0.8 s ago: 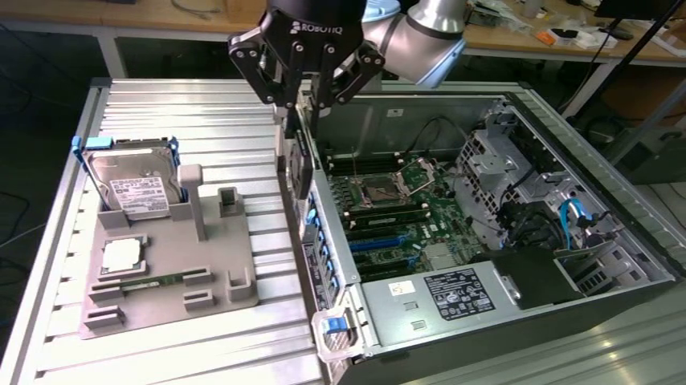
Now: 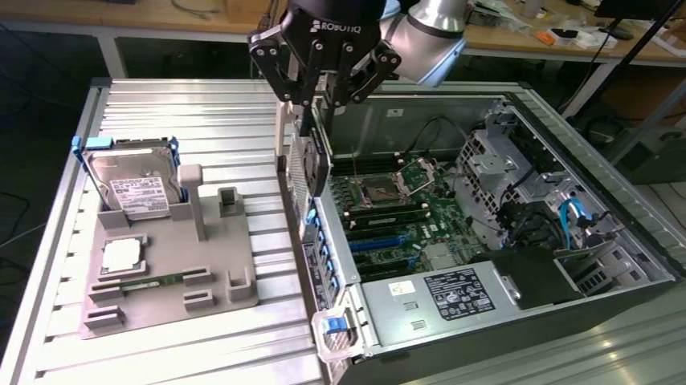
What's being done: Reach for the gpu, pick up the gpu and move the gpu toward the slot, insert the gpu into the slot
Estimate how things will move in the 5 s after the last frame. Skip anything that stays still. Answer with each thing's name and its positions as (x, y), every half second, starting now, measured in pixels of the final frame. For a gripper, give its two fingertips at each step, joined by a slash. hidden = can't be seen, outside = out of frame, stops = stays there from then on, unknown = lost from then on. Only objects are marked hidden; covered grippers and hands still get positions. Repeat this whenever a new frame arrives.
graphics card: (311, 148) (320, 147) (329, 146) (338, 146) (350, 145) (362, 144) (369, 143) (374, 143) (380, 142) (388, 142) (396, 141)
gripper: (323, 129)/(307, 129) (330, 129)/(314, 129) (336, 128)/(321, 129) (347, 128)/(332, 128) (359, 128)/(344, 128) (373, 127)/(359, 127) (378, 127)/(364, 127) (384, 127)/(370, 127) (389, 126)/(375, 127) (397, 126)/(383, 126) (406, 126)/(392, 126)

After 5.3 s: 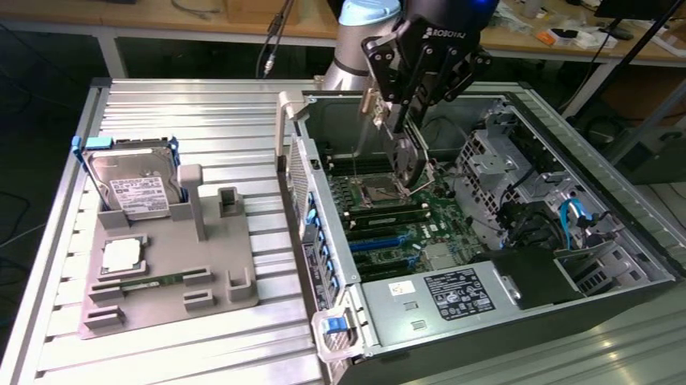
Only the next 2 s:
graphics card: (401, 141) (408, 140) (416, 139) (423, 138) (430, 137)
gripper: (410, 125)/(397, 126) (418, 125)/(405, 126) (426, 125)/(412, 125) (434, 124)/(421, 125) (443, 124)/(430, 125)

